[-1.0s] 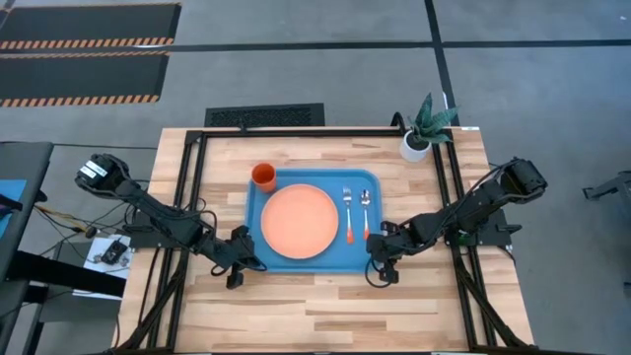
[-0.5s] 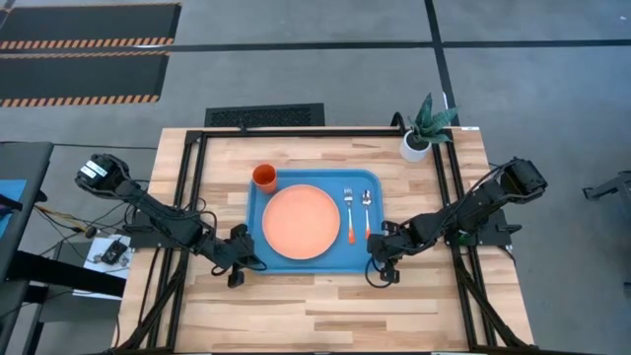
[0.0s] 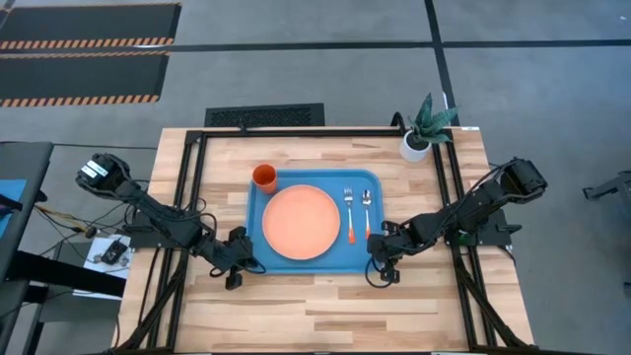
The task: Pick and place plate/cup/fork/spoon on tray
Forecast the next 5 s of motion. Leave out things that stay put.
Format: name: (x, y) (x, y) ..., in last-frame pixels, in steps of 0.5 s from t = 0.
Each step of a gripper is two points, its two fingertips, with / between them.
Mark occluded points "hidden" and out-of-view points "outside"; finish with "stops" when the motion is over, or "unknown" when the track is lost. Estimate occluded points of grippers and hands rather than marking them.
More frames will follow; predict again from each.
robot's left gripper: (257, 265)/(257, 265) (256, 270)/(256, 270) (256, 269)/(256, 270) (255, 271)/(255, 271) (261, 252)/(261, 252) (261, 221)/(261, 221) (252, 211)/(252, 211) (248, 205)/(248, 205) stops
robot's right gripper: (377, 259)/(377, 259) (377, 260)/(377, 260) (378, 263)/(378, 263) (377, 265)/(377, 264) (351, 244)/(351, 244) (347, 201)/(347, 201) (373, 195)/(373, 195) (386, 193)/(386, 193) (395, 188)/(395, 188) stops

